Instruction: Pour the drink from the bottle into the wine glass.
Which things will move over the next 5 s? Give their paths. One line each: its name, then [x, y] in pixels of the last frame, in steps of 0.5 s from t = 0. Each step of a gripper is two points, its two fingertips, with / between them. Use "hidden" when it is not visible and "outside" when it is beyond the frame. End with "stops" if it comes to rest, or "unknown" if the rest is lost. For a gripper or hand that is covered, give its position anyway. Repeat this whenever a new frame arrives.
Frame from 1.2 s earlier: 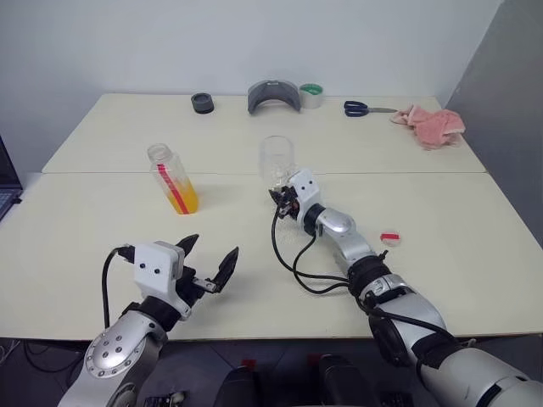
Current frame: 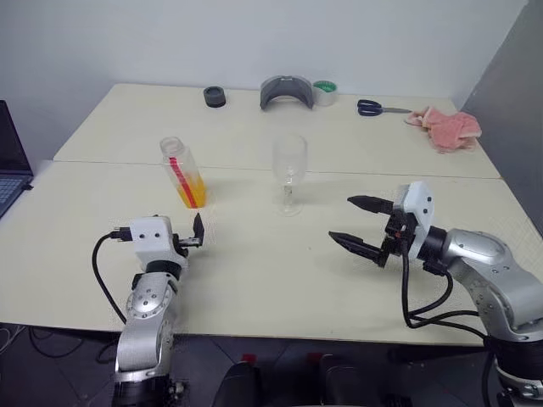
clear bottle with red stripe: [184, 173] [189, 170] [191, 170] [191, 170] [193, 163] [214, 137] [244, 113] [249, 104] stops
left gripper: [156, 215]/[199, 212] [162, 200]/[202, 198] [169, 181]/[207, 179] [174, 169]/[207, 167] [180, 163]/[208, 162] [203, 133]/[230, 140] [238, 100]/[257, 118] [252, 88]/[258, 113] [258, 84]/[257, 112] stops
right gripper: [328, 232]/[347, 199] [331, 230]/[351, 198] [334, 228]/[355, 196] [338, 226]/[360, 195] [340, 220]/[363, 189] [332, 191]/[359, 163] [320, 163]/[350, 141] [318, 157]/[348, 136] [316, 157]/[347, 136] [315, 162]/[345, 141] [314, 164]/[344, 143]

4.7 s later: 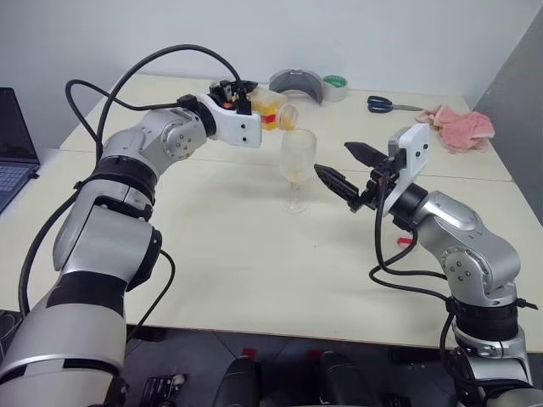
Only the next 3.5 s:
clear bottle with red stripe: [252, 103] [252, 100] [251, 97] [248, 90] [245, 80] [242, 71] [201, 122] [192, 158]
left gripper: [258, 83]/[254, 112] [258, 81]/[252, 110] [257, 77]/[251, 107] [252, 71]/[251, 97] [244, 66]/[255, 87] [236, 60]/[258, 77] [190, 124]/[219, 125] [179, 159]/[208, 157]
right gripper: [314, 165]/[344, 144] [313, 164]/[344, 143] [313, 162]/[344, 141] [313, 163]/[343, 141] [312, 164]/[342, 142] [311, 166]/[341, 142] [319, 222]/[341, 189] [320, 235]/[340, 199]

